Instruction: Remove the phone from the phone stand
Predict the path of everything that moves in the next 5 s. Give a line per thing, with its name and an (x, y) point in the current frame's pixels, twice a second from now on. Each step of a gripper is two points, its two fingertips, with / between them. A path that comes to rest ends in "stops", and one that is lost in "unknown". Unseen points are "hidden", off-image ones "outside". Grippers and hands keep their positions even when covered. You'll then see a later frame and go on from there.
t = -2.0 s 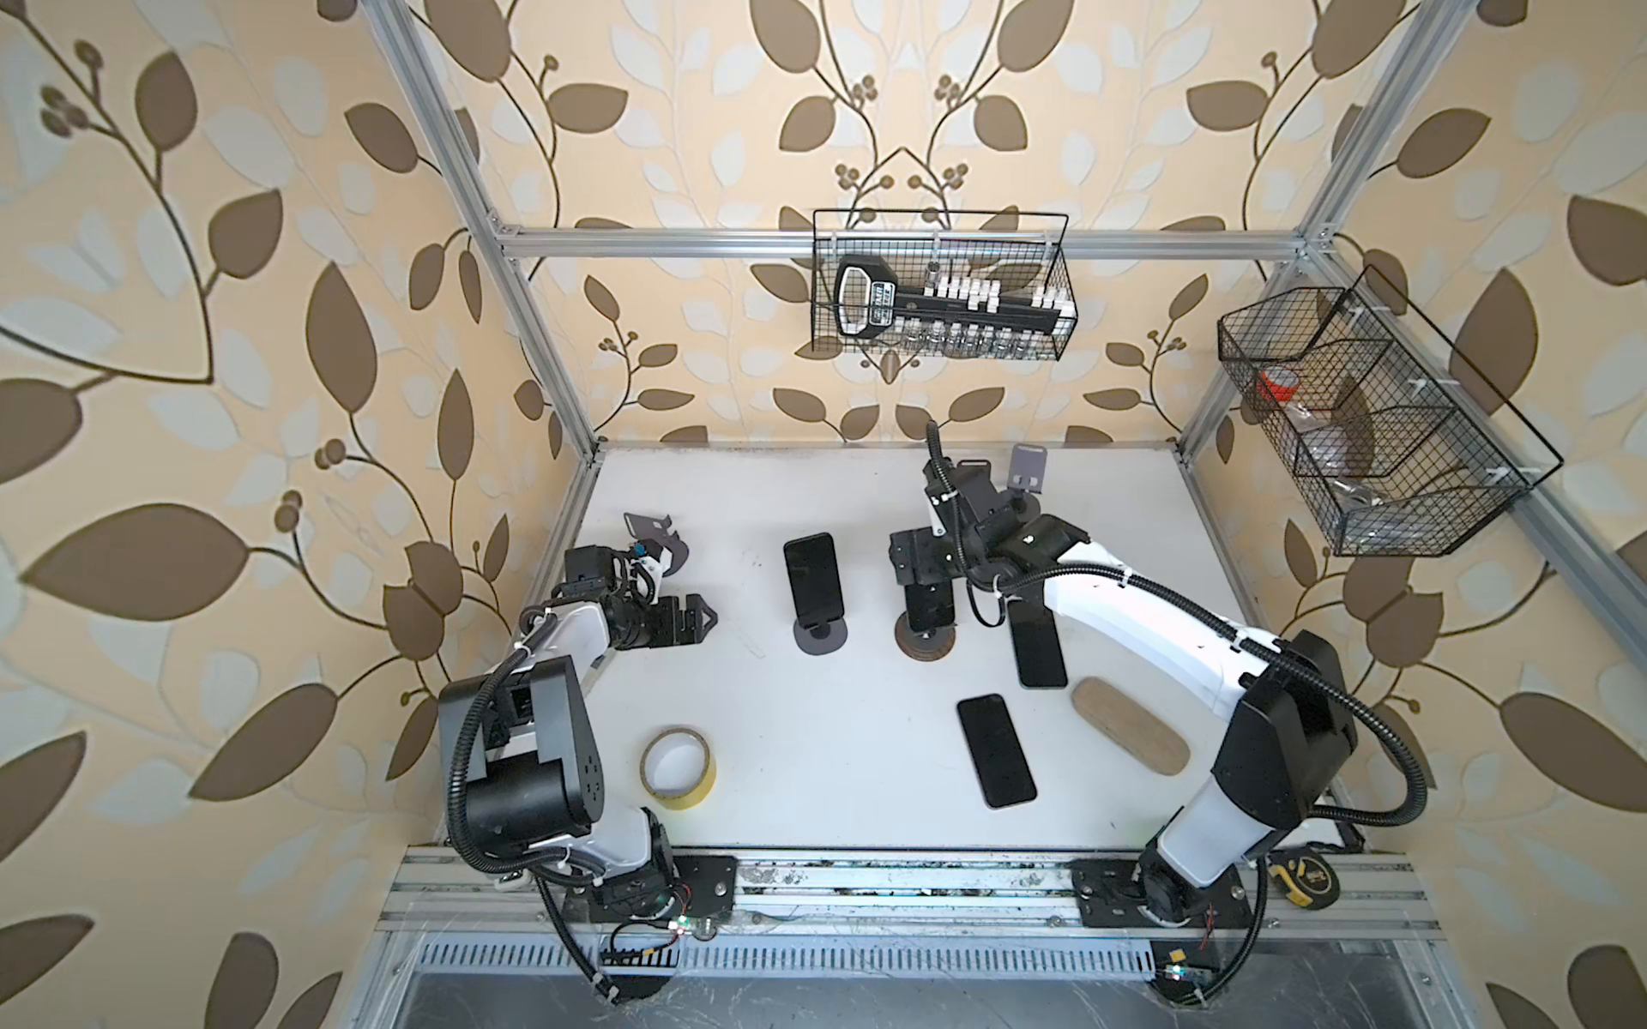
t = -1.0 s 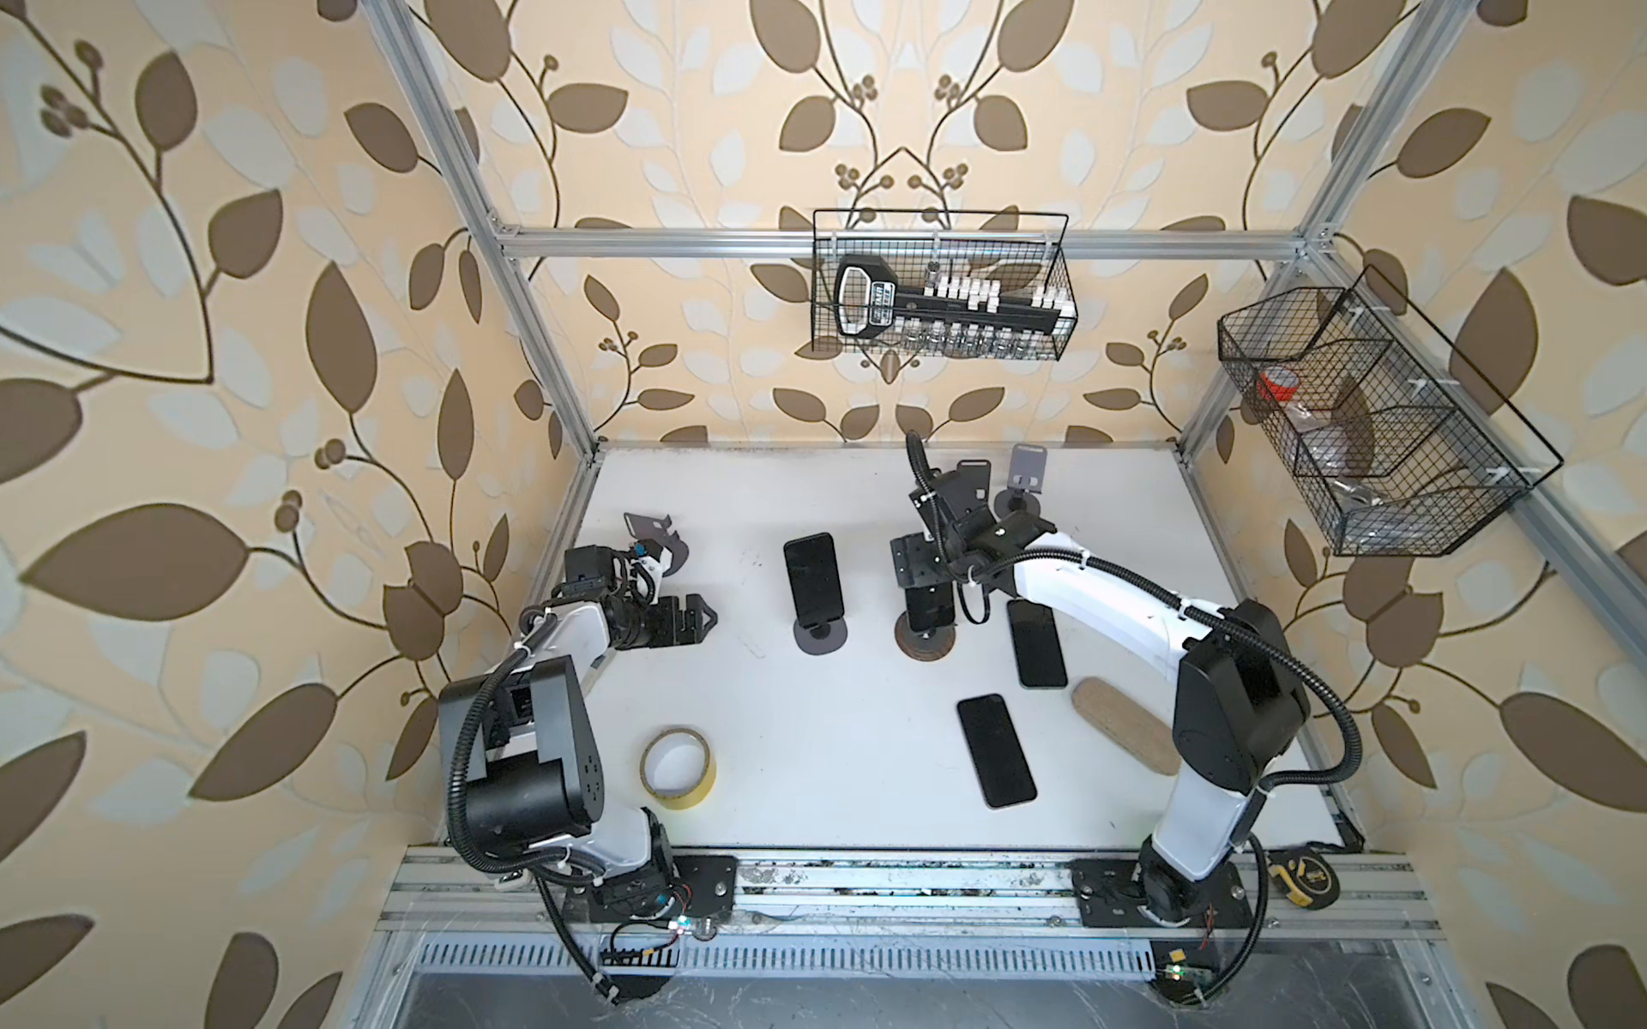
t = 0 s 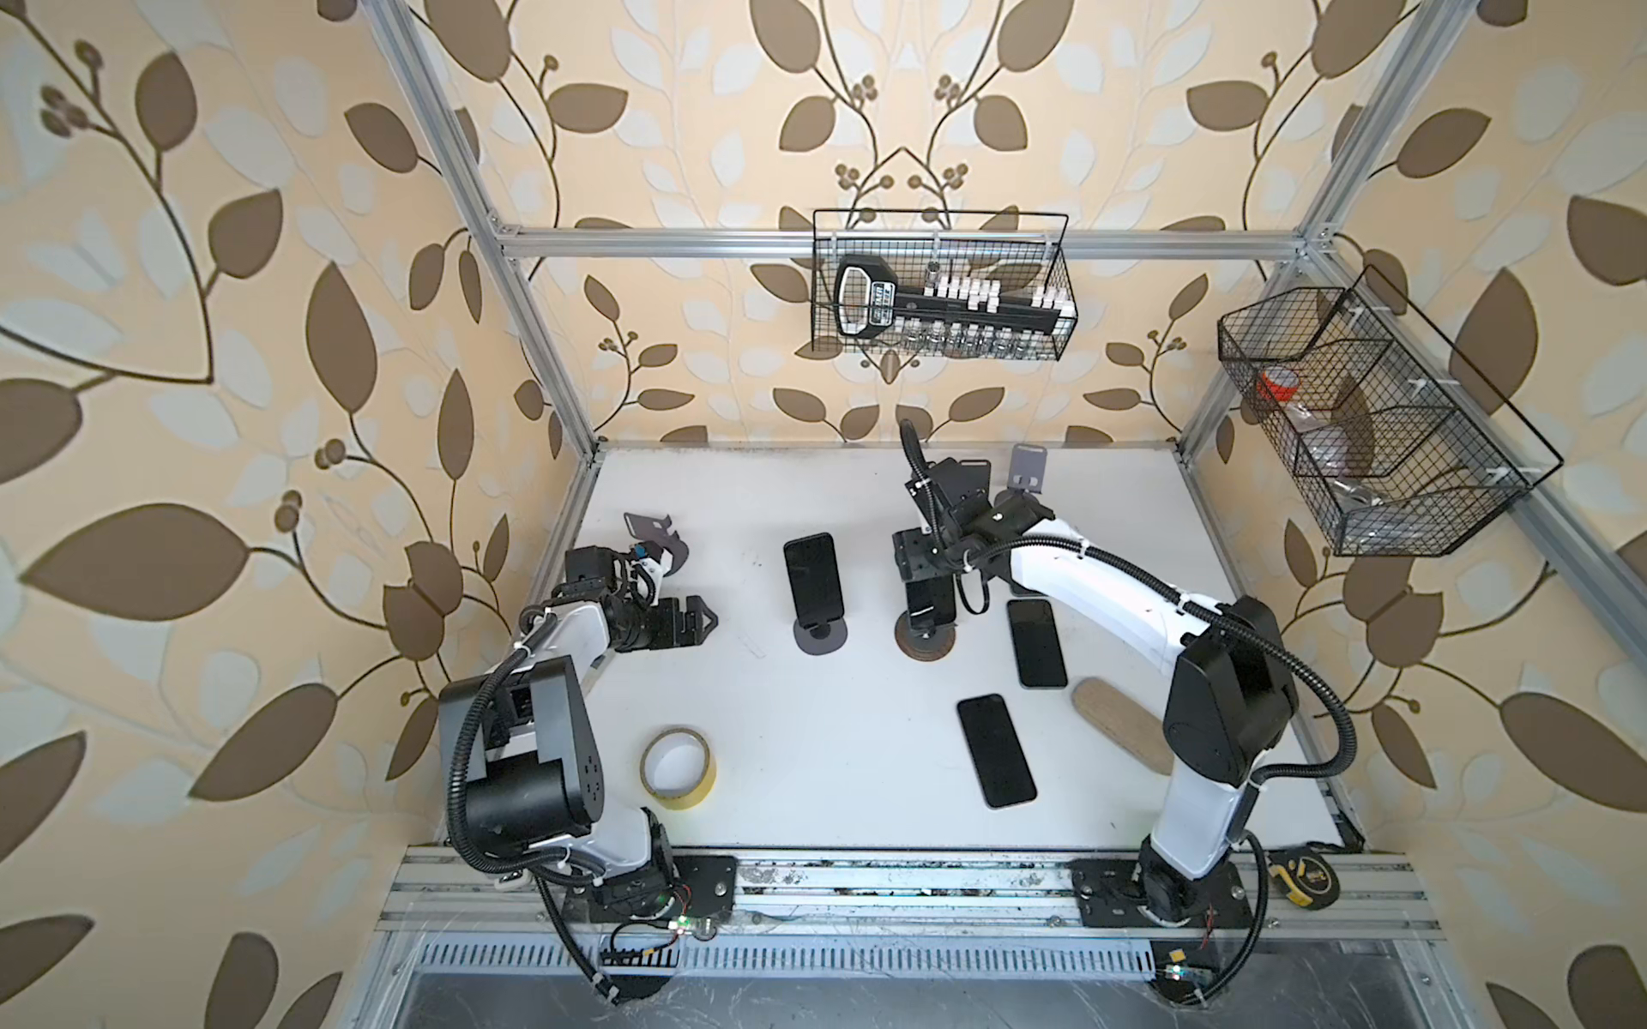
black smartphone: (929, 581) (942, 571) (942, 574) (918, 656) (911, 719) (916, 753) (922, 765) stops
robot's right gripper: (899, 559)/(943, 551) (912, 548)/(957, 539) (909, 551)/(957, 538) (879, 633)/(924, 613) (873, 707)/(917, 686) (886, 738)/(931, 718) (889, 745)/(934, 728) stops

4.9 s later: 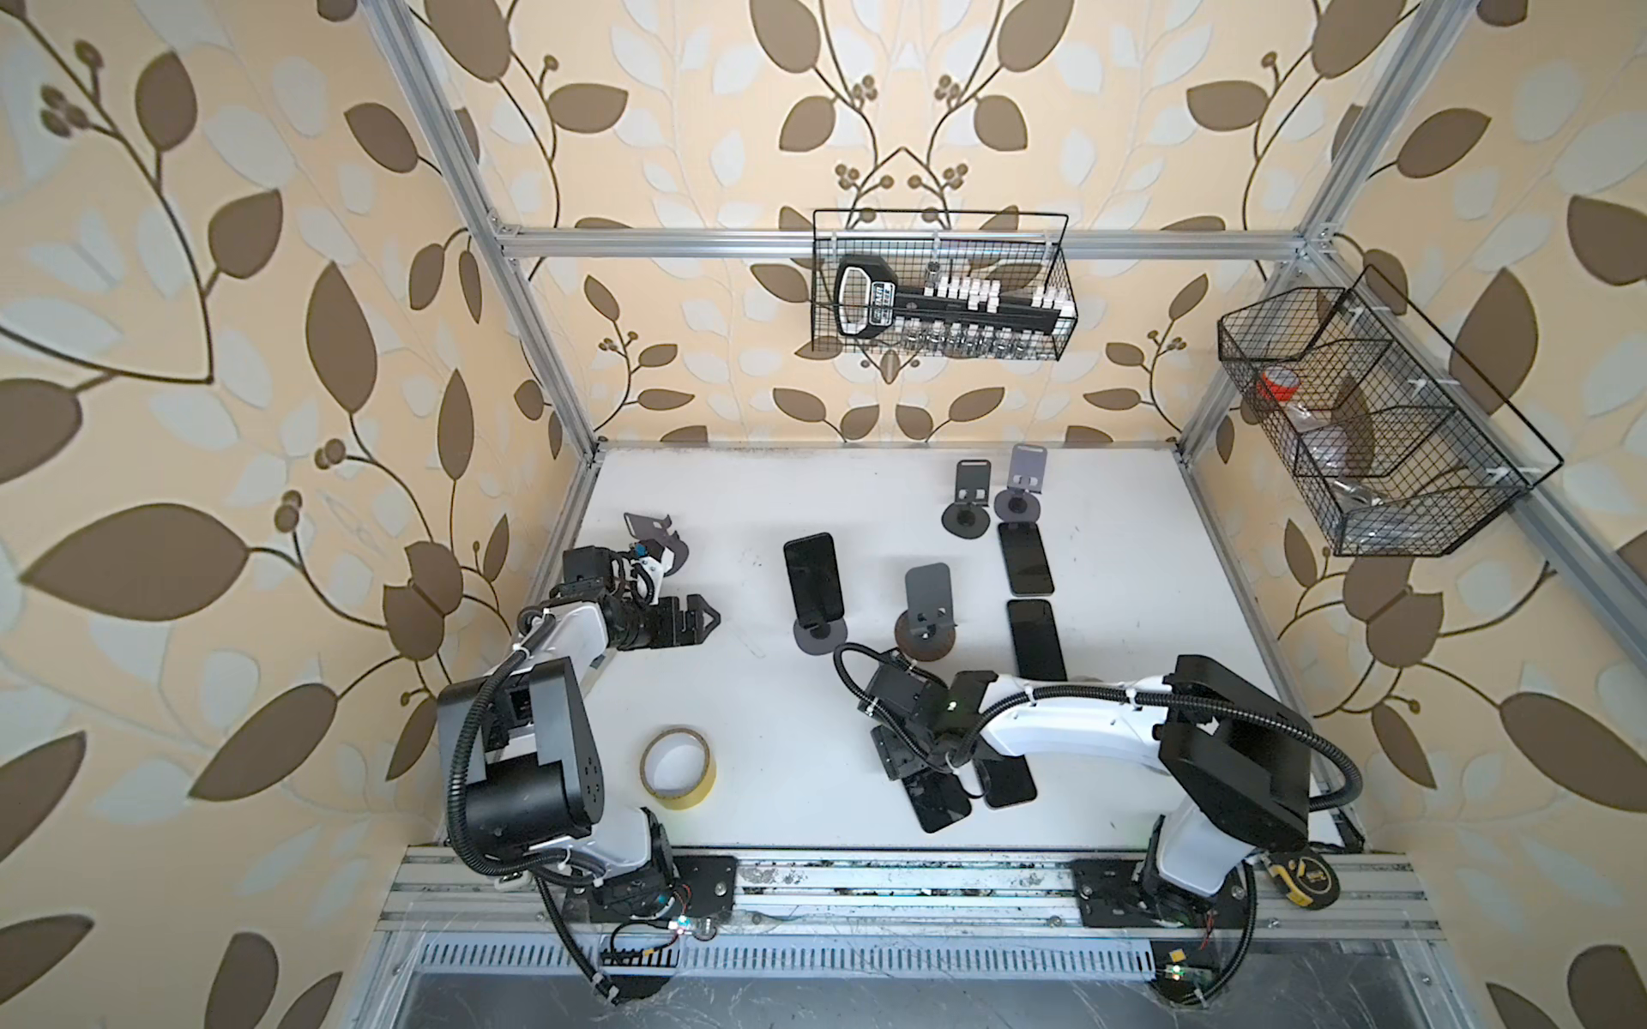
grey phone stand with wooden base: (926, 612) (926, 612) (926, 612) (926, 612) (926, 612) (926, 612) (926, 612) (926, 612) (929, 600) (921, 551) (913, 515)
robot's right gripper: (887, 753)/(933, 734) (886, 752)/(932, 732) (884, 753)/(934, 731) (873, 720)/(933, 698) (920, 596)/(984, 592) (907, 605)/(968, 599) (903, 598)/(959, 592) (910, 599)/(953, 596) (913, 592)/(955, 588) (907, 525)/(948, 523) (898, 512)/(937, 509)

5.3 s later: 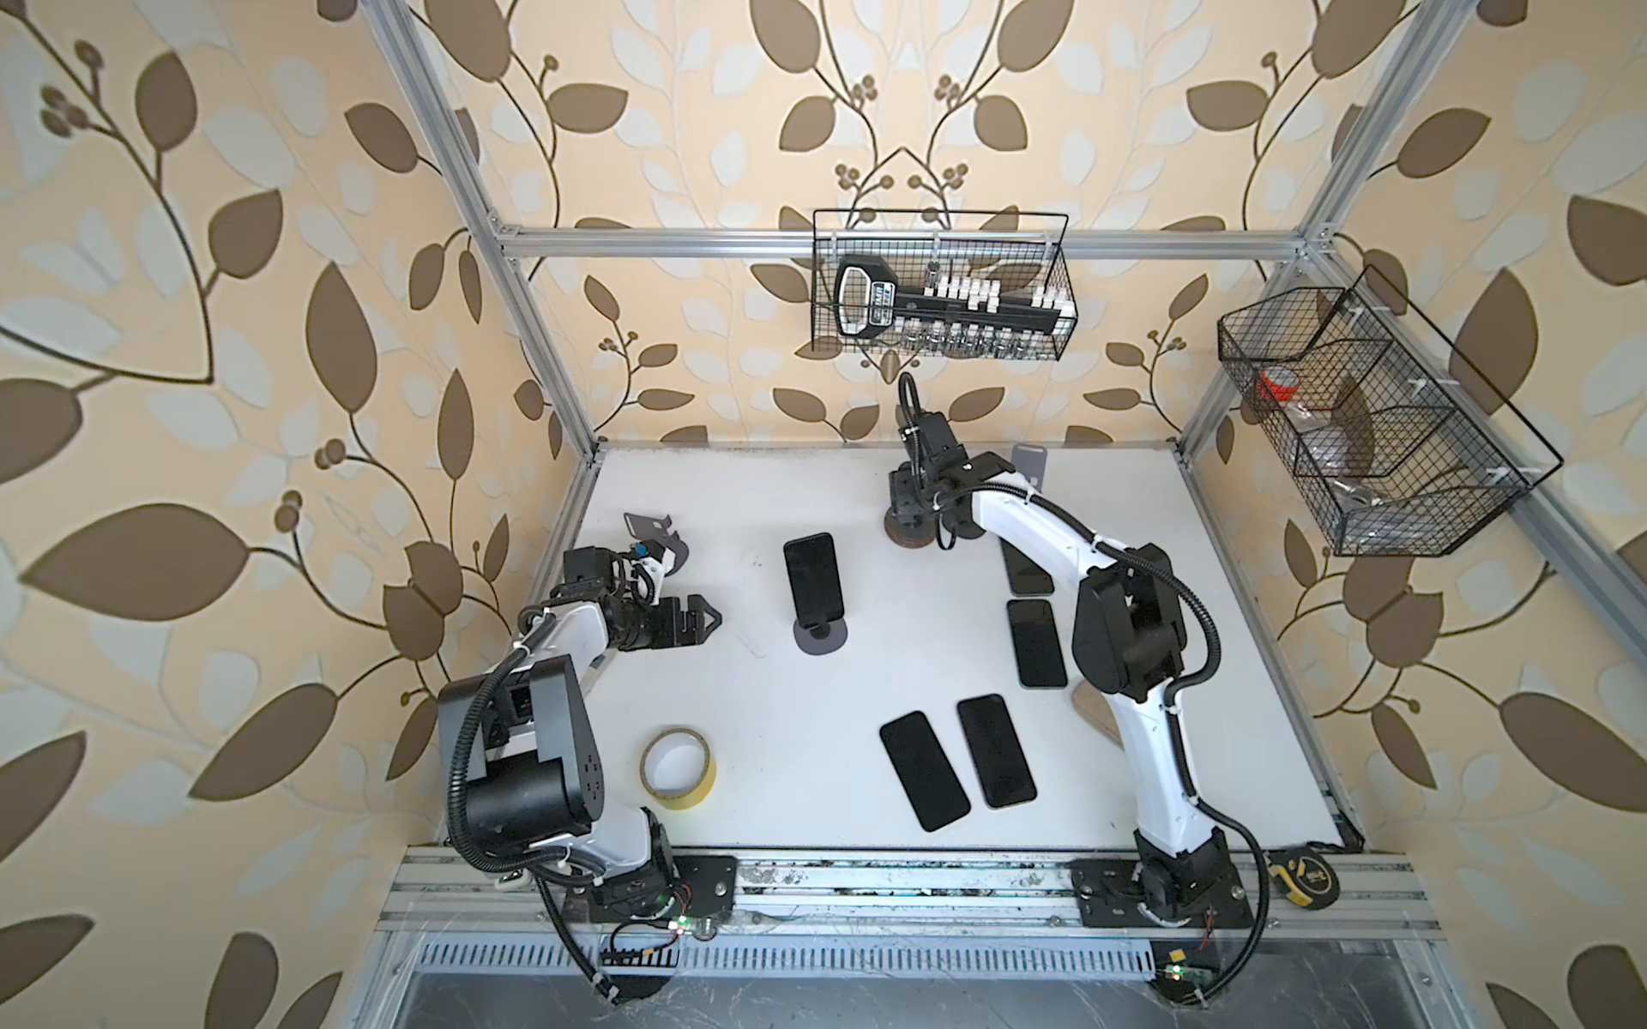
robot's right gripper: (898, 493)/(936, 490) (896, 488)/(934, 486) (895, 488)/(935, 486) (893, 488)/(937, 485) (894, 479)/(945, 474) (875, 511)/(933, 499) (841, 542)/(906, 529) (801, 560)/(866, 550) (780, 569)/(843, 556) stops

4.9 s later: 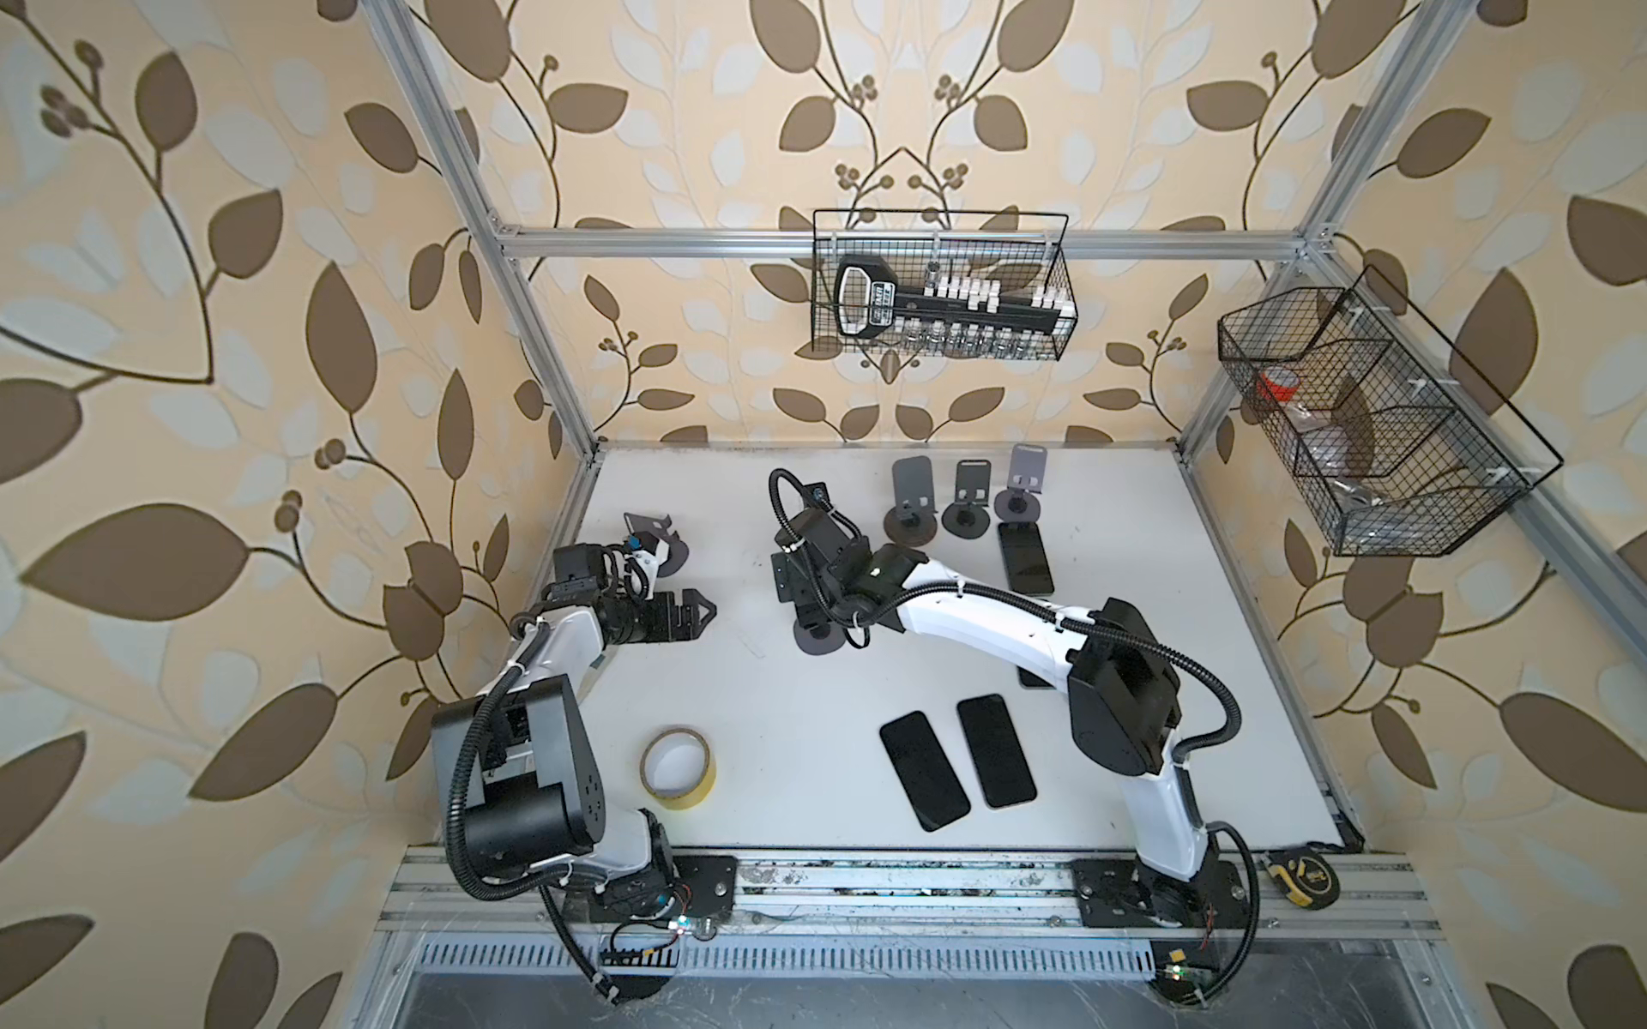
black smartphone: (813, 579) (816, 581) (817, 581) (833, 563) (857, 533) (922, 560) (949, 593) (958, 608) (961, 628) stops
robot's right gripper: (783, 566)/(840, 554) (794, 562)/(840, 556) (795, 564)/(841, 557) (802, 556)/(848, 549) (827, 509)/(875, 503) (897, 532)/(943, 528) (925, 574)/(969, 571) (935, 585)/(978, 583) (933, 609)/(975, 606) stops

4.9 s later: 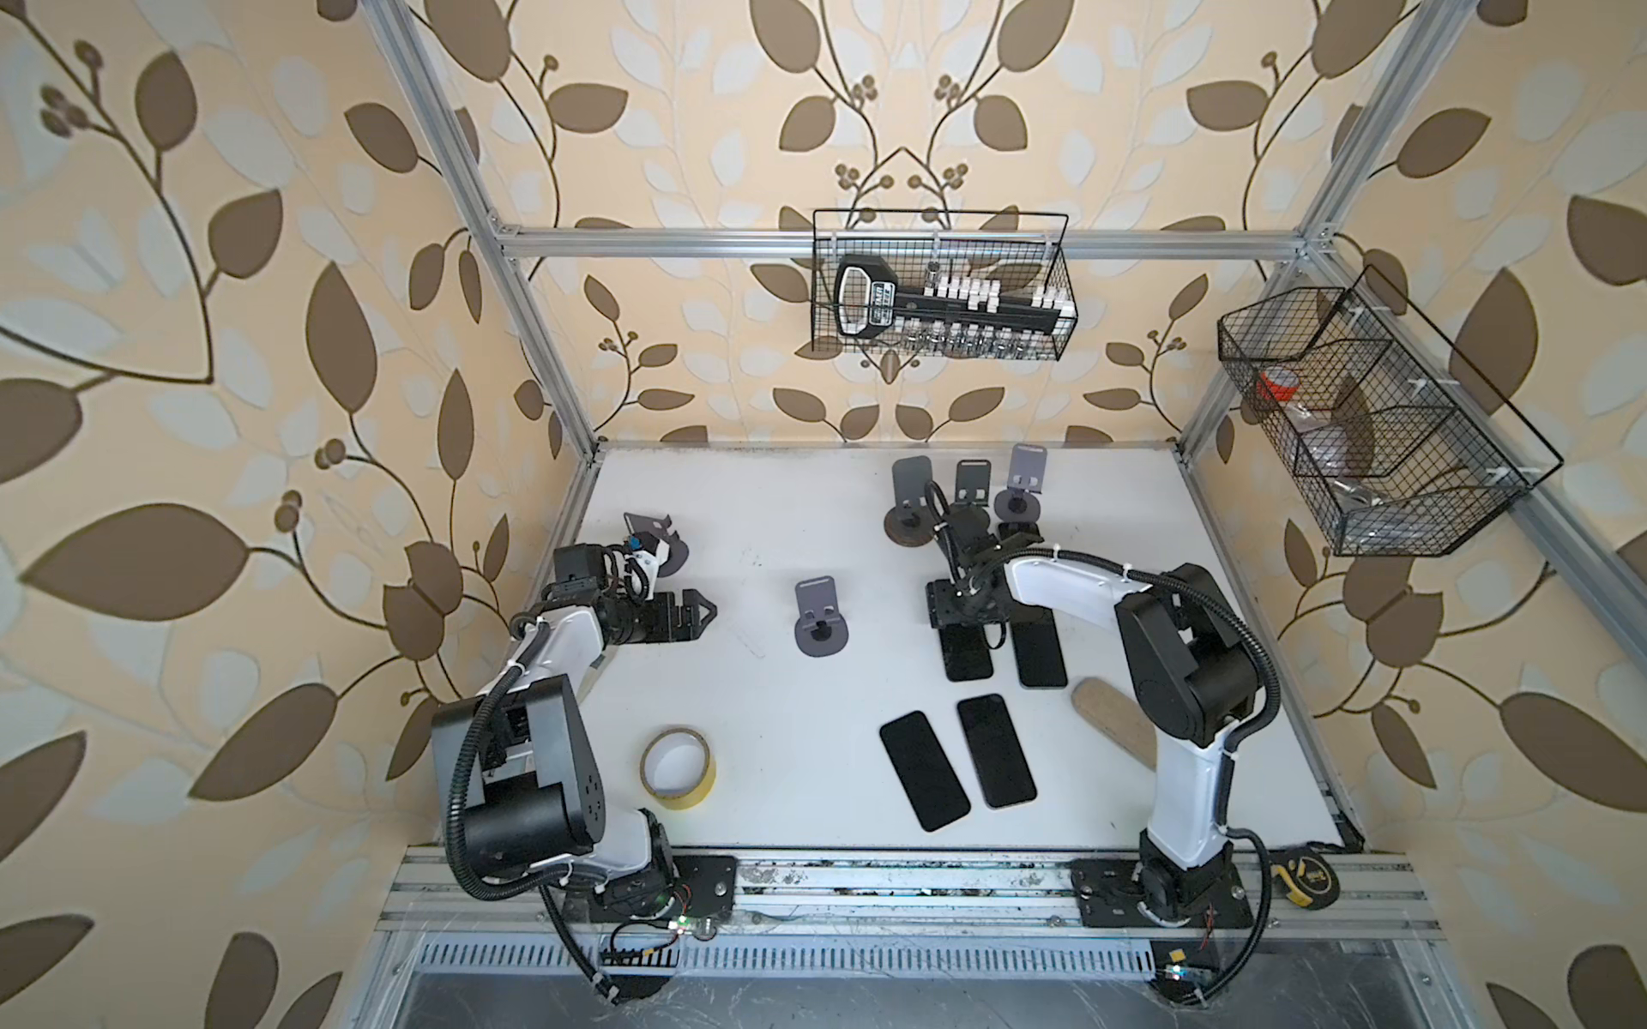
robot's right gripper: (934, 618)/(976, 615) (933, 614)/(978, 612) (932, 614)/(978, 611) (933, 573)/(985, 571) (849, 597)/(913, 578) (805, 604)/(867, 587) (782, 601)/(835, 589) (791, 605)/(834, 596) (818, 563)/(854, 559) (814, 560)/(855, 556) (825, 572)/(859, 567)

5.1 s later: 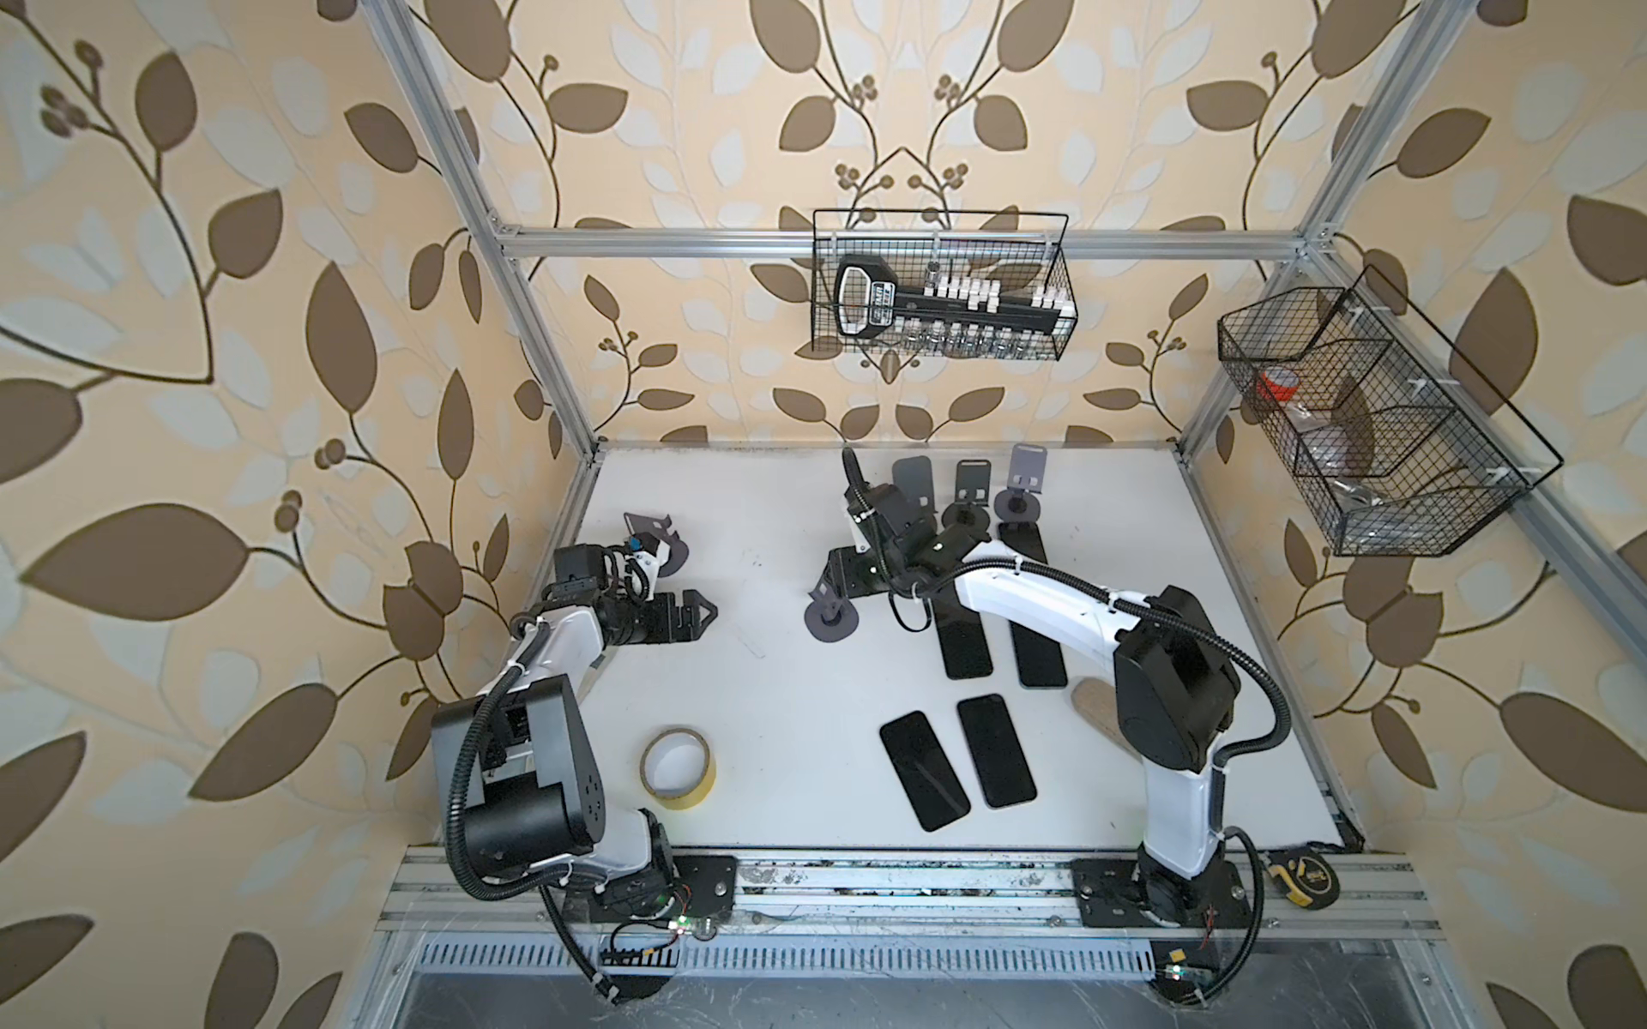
purple-grey phone stand: (831, 602) (831, 602) (852, 571) (859, 544) stops
robot's left gripper: (663, 615)/(714, 612) (665, 620)/(716, 616) (665, 620)/(716, 616) (665, 619)/(716, 616) (665, 620)/(716, 616) (665, 621)/(716, 617) (667, 614)/(718, 610) (698, 609)/(751, 611) (691, 601)/(748, 608) stops
robot's right gripper: (825, 576)/(858, 571) (837, 585)/(841, 584) (858, 536)/(860, 536) (865, 520)/(866, 520) (871, 510)/(876, 510) (876, 509)/(908, 509) (977, 508)/(1042, 509) (1114, 582)/(1181, 605) (1095, 608)/(1161, 620) (1082, 602)/(1147, 608) (1073, 597)/(1138, 600)

